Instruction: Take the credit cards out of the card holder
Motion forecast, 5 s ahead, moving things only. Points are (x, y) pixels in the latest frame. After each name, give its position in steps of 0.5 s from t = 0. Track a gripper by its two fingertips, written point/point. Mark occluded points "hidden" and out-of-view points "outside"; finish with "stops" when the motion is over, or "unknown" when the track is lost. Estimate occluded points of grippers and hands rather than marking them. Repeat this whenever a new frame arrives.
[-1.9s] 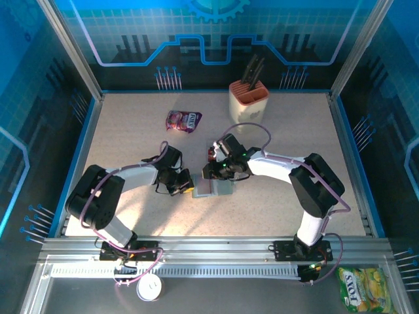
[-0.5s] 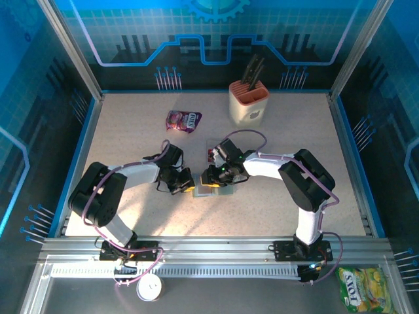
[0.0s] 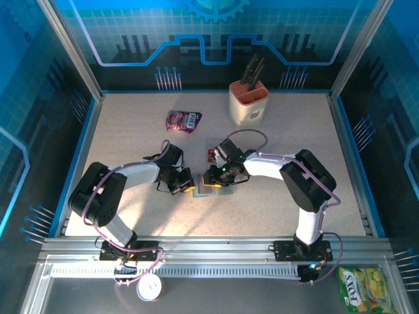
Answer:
robot's left gripper: (193, 188)/(193, 188) (193, 188)/(193, 188) (193, 188)/(193, 188) (192, 187)/(192, 186) (196, 181)/(198, 179) (200, 181)/(204, 179) (202, 182)/(205, 180) (205, 181)/(207, 179) (208, 176)/(210, 175) (217, 176)/(219, 175) (223, 175)/(226, 173)
robot's right gripper: (205, 184)/(212, 185) (206, 184)/(213, 185) (207, 185)/(214, 186) (208, 185)/(214, 186) (208, 184)/(214, 186) (209, 184)/(214, 186) (209, 183)/(215, 185) (210, 183)/(215, 186) (215, 178)/(220, 180) (223, 176)/(229, 179) (228, 174)/(234, 176)

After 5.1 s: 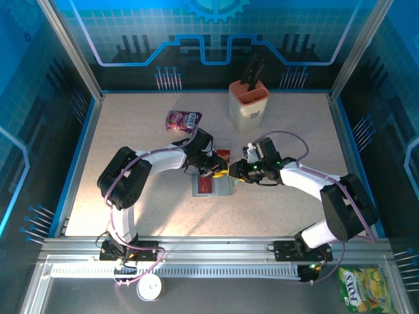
robot's left gripper: (223, 174)/(227, 172) (220, 170)/(223, 167) (208, 173)/(211, 170) (193, 177)/(197, 174) (192, 178)/(195, 176) (198, 182)/(200, 181) (198, 184)/(199, 183) stops
robot's right gripper: (228, 174)/(234, 176) (226, 172)/(232, 175) (212, 174)/(218, 175) (201, 174)/(207, 175) (201, 175)/(207, 177) (205, 181)/(211, 182) stops

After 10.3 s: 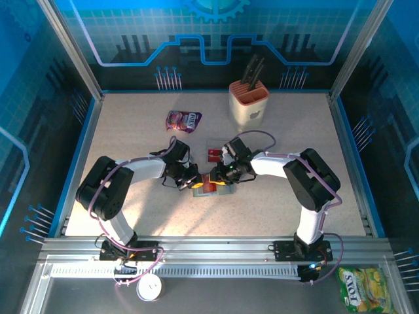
red credit card: (209, 183) (211, 182) (213, 181) (215, 178) (219, 171) (222, 161) (222, 153) (221, 145) (221, 149) (219, 155) (219, 155)
robot's right gripper: (211, 181)/(215, 182) (213, 182)/(215, 182) (217, 180)/(218, 181) (219, 179)/(220, 179) (222, 169)/(222, 169) (227, 163)/(228, 163) (225, 154)/(225, 153) (223, 143)/(223, 142) (222, 147)/(222, 147) (223, 151)/(223, 149) (222, 152)/(224, 149)

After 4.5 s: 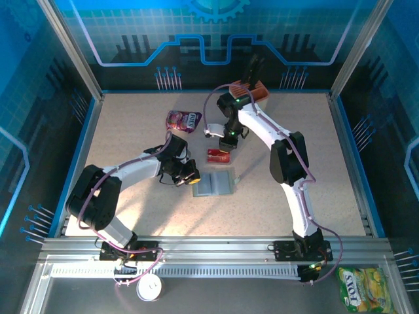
robot's left gripper: (199, 180)/(199, 180) (199, 180)/(199, 180) (198, 180)/(198, 180) (195, 184)/(195, 184) stops
robot's right gripper: (223, 151)/(223, 149) (222, 152)/(224, 149) (214, 166)/(218, 163) (207, 173)/(210, 172) (206, 179)/(209, 178) (202, 180)/(209, 180) (200, 181)/(207, 182) (202, 183)/(208, 184) (204, 184)/(210, 184) stops

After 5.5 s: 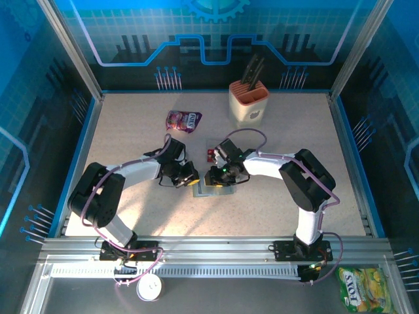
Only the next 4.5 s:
robot's left gripper: (197, 181)/(198, 180) (198, 181)/(201, 179) (199, 183)/(202, 181) (201, 182)/(203, 181) (203, 180)/(205, 179) (211, 178)/(213, 177) (220, 178)/(223, 176) (224, 174)/(228, 172) (219, 175)/(223, 173) (209, 179)/(213, 177)
robot's right gripper: (207, 184)/(214, 185) (208, 184)/(214, 185) (208, 184)/(214, 185) (208, 184)/(214, 185) (212, 179)/(219, 180) (224, 176)/(230, 177) (230, 175)/(235, 177) (231, 174)/(236, 176) (228, 174)/(234, 176) (218, 171)/(224, 172)

